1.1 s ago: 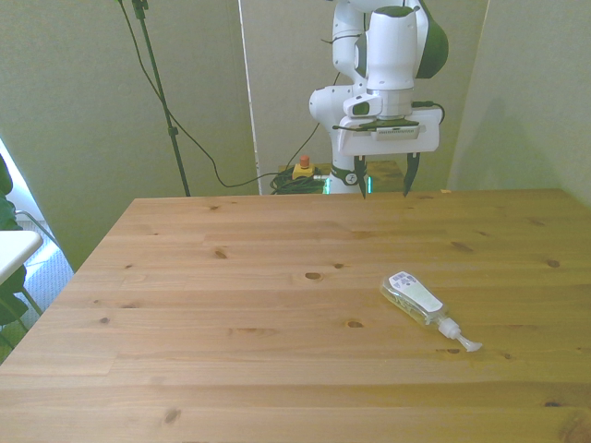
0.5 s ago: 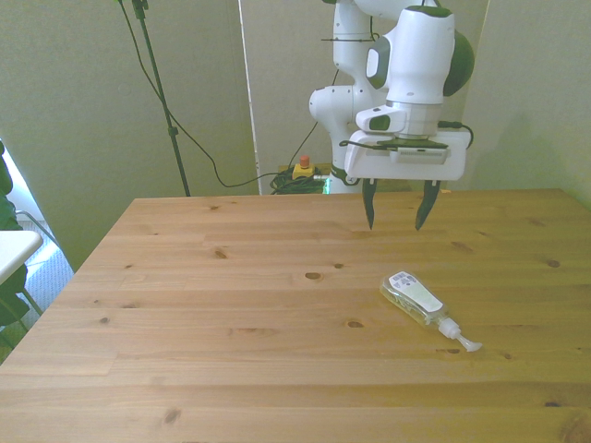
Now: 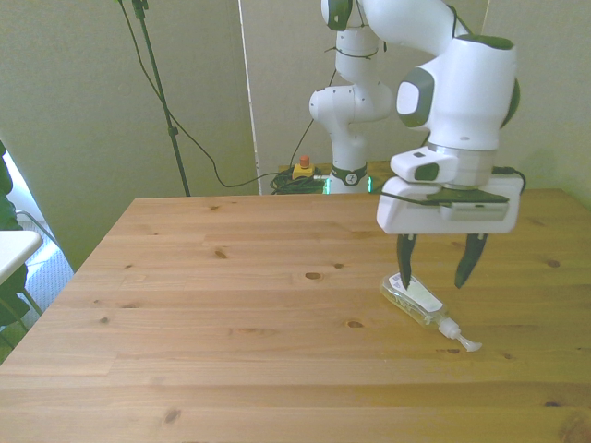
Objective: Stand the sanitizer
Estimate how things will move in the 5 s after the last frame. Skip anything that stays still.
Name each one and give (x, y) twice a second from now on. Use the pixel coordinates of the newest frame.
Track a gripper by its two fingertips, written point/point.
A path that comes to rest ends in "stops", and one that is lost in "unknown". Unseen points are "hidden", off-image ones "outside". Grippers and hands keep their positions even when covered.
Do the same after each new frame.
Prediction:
clear sanitizer pump bottle: (423, 305) (423, 305) (423, 305) (423, 305) (422, 307) (420, 307) (413, 308) (399, 315) (387, 313) (387, 306) (390, 306)
white gripper with black fingers: (406, 288)/(458, 287) (422, 317)/(472, 312) (438, 345)/(487, 337) (432, 349)/(474, 341) (438, 347)/(461, 341) (431, 345)/(450, 341) (409, 341)/(429, 343) (378, 336)/(400, 344) (366, 310)/(386, 323) (373, 285)/(392, 300) (380, 278)/(399, 293)

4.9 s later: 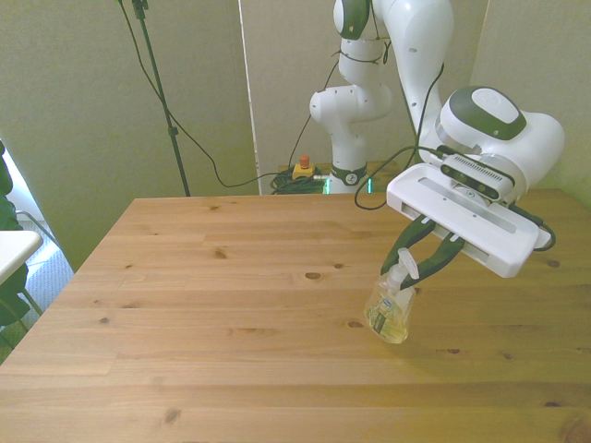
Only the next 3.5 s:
clear sanitizer pump bottle: (392, 303) (384, 318) (391, 322) (392, 320) (387, 317) stops
white gripper with black fingers: (381, 274)/(401, 289) (375, 292)/(393, 307) (384, 295)/(404, 311) (392, 285)/(428, 311) (367, 276)/(424, 309) (388, 263)/(446, 278) (409, 263)/(460, 269) (427, 219)/(472, 213)

